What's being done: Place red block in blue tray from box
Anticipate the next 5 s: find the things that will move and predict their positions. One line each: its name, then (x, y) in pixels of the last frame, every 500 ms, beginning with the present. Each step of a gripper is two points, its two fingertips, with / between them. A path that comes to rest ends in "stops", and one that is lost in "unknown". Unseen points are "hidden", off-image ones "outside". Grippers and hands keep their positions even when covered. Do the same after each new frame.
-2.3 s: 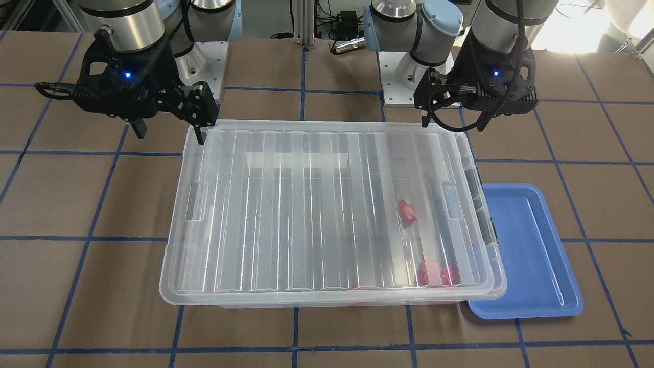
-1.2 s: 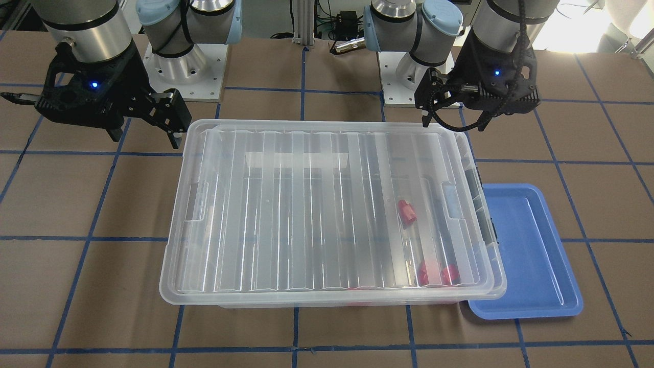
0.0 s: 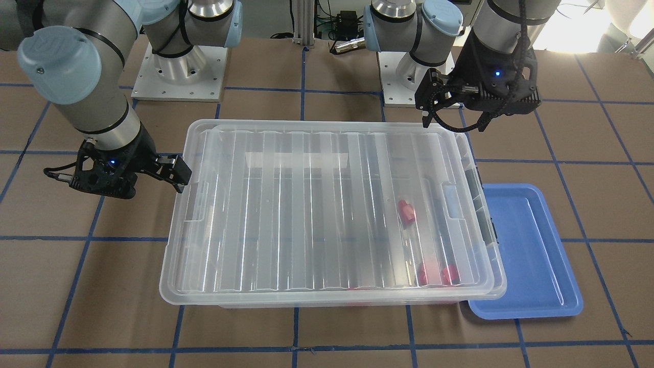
clear plastic box lid: (324, 206) (324, 206) (317, 206) (289, 206) (262, 206) (243, 206) (232, 206) stops
robot's left gripper: (476, 129)/(426, 125) (476, 130)/(426, 126) (476, 129)/(426, 126) (476, 130)/(426, 127) (475, 132)/(425, 128) (473, 134)/(424, 130) (465, 146)/(418, 142) (457, 166)/(413, 163) (444, 183)/(405, 183) (439, 188)/(402, 192) (429, 192)/(395, 198)
robot's right gripper: (180, 188)/(136, 181) (188, 192)/(145, 186) (184, 193)/(140, 188) (160, 193)/(114, 188) (124, 193)/(76, 186) (95, 191)/(46, 183) (89, 190)/(40, 182) (88, 189)/(38, 182) (100, 179)/(49, 173) (169, 149)/(113, 145) (194, 142)/(139, 139)

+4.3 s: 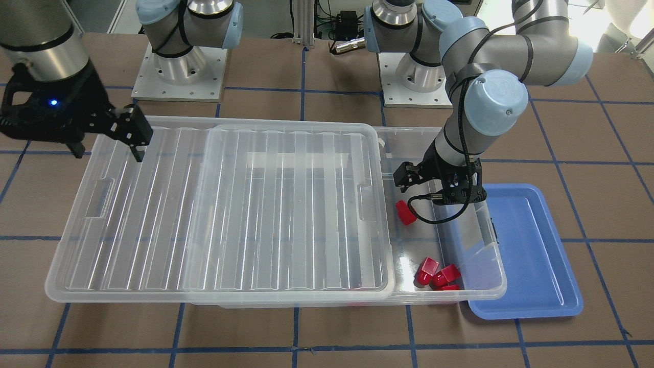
red block: (407, 212) (407, 212) (407, 212) (407, 213) (410, 213) (415, 213) (420, 212) (453, 210) (498, 208) (540, 207) (525, 221)
robot's left gripper: (441, 186)/(403, 189) (432, 191)/(397, 196) (426, 193)/(393, 201) (420, 195)/(390, 207) (416, 199)/(388, 213) (409, 206)/(395, 213) (414, 207)/(403, 213) (439, 187)/(427, 192) (514, 181)/(500, 184) (540, 200)/(527, 200) (526, 219)/(515, 219)
robot's right gripper: (140, 158)/(85, 154) (192, 142)/(137, 139) (195, 141)/(140, 138) (194, 141)/(139, 138) (194, 141)/(139, 138) (193, 141)/(138, 138) (192, 141)/(137, 137) (190, 140)/(135, 137) (157, 146)/(100, 141) (68, 146)/(12, 140) (70, 169)/(21, 165)

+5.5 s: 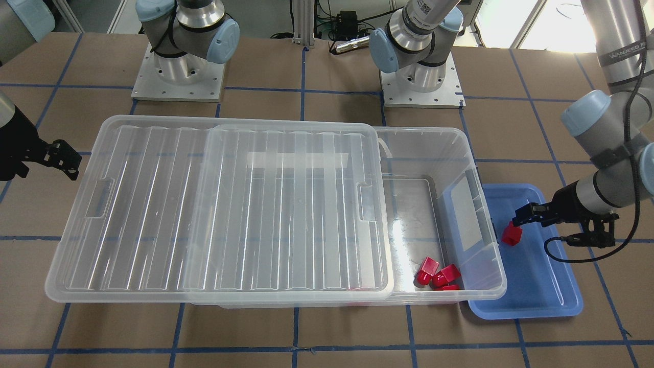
clear plastic box lid: (231, 206) (235, 206) (261, 206) (288, 206) (304, 206) (318, 206) (332, 206) stops
robot's left gripper: (538, 223)/(515, 223) (565, 202)/(527, 201) (551, 169)/(504, 167) (514, 145)/(464, 143) (469, 134)/(420, 129) (478, 139)/(426, 135) (485, 137)/(433, 133) stops
robot's right gripper: (73, 176)/(26, 173) (85, 182)/(42, 179) (104, 185)/(61, 184) (136, 186)/(93, 185) (177, 186)/(134, 184) (181, 187)/(137, 185) (178, 156)/(128, 153) (226, 128)/(174, 125) stops

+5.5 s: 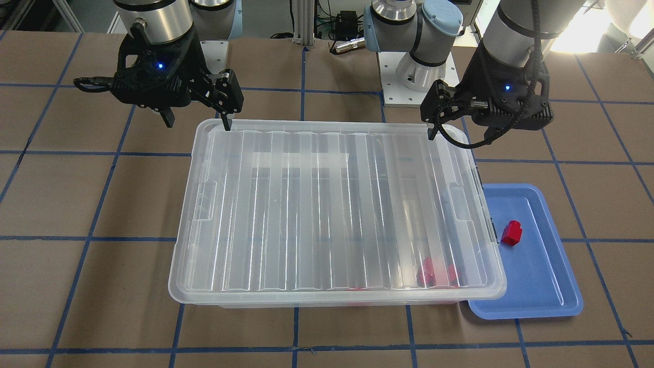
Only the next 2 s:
robot's left gripper: (483, 141)/(432, 137) (482, 144)/(431, 139) (481, 143)/(430, 138) (484, 143)/(433, 139) (493, 152)/(444, 148)

